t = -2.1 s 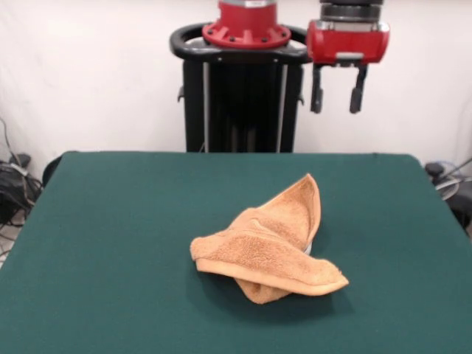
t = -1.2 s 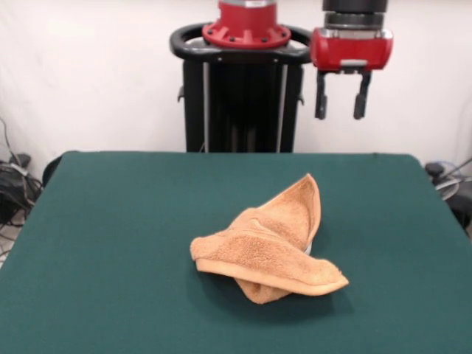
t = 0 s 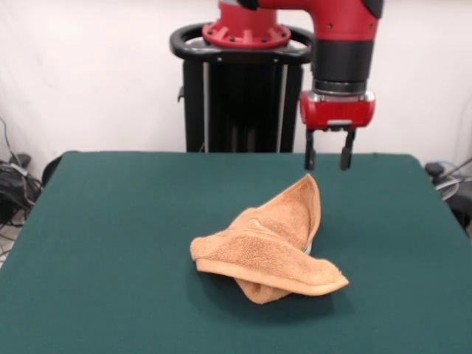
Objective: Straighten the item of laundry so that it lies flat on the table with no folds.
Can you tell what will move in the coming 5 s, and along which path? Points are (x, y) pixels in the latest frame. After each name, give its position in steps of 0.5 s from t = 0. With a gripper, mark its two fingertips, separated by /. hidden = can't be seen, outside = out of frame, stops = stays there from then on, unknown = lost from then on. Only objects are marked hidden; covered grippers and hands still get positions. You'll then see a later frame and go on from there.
orange towel: (270, 248) (270, 248) (270, 248) (270, 248) (270, 248) (270, 248) (270, 248) (270, 248) (270, 249) (267, 245) (262, 239)
gripper: (341, 165)/(317, 167) (333, 165)/(310, 166) (325, 172)/(301, 172) (322, 188)/(300, 189) (317, 193)/(295, 194) (316, 194)/(295, 195) (313, 194)/(299, 194) (307, 194)/(307, 194) (307, 194)/(307, 194) (304, 177)/(304, 177) (303, 155)/(303, 155)

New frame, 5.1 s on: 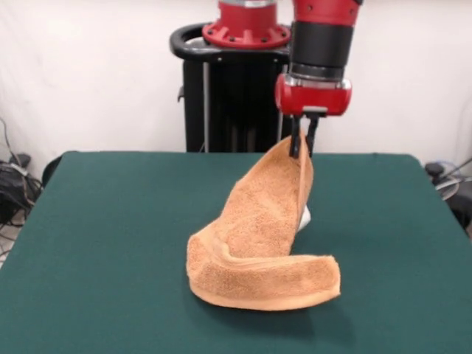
orange towel: (262, 238) (260, 234) (269, 228) (286, 219) (311, 210) (320, 202) (340, 181) (358, 152) (378, 125) (395, 103) (414, 89)
gripper: (301, 151)/(301, 151) (299, 139)/(299, 139) (306, 125)/(306, 125) (322, 106)/(322, 106) (339, 90)/(339, 90) (352, 73)/(352, 73) (376, 48)/(376, 48) (396, 17)/(396, 17) outside outside outside

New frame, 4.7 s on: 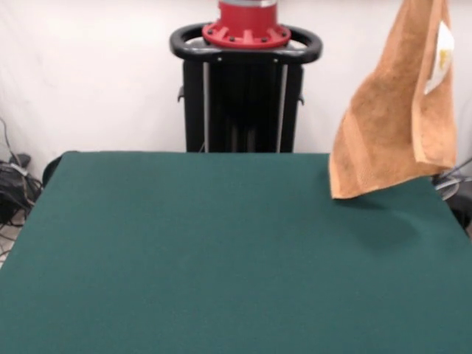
orange towel: (399, 97) (420, 86) (412, 71) (383, 125) (332, 175) (307, 207) (332, 193) (364, 167) (404, 117) (393, 113) (372, 118)
gripper: outside outside outside outside (348, 60)/(348, 60) (315, 138)/(315, 138) (366, 99)/(366, 99) (426, 32)/(426, 32) outside outside outside

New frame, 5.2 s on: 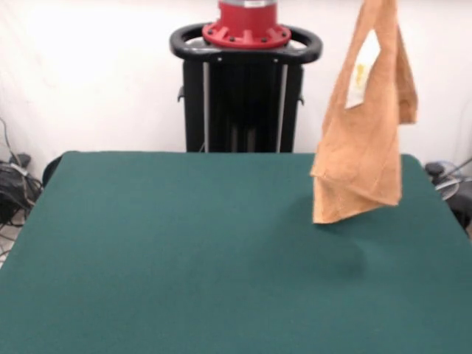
orange towel: (364, 119) (294, 125) (235, 135) (181, 155) (150, 183) (141, 168) (68, 146) (11, 133) (0, 123) (0, 127) (0, 137)
gripper: outside outside outside (155, 14)/(155, 14) (139, 36)/(139, 36) (117, 8)/(117, 8) outside outside outside outside outside

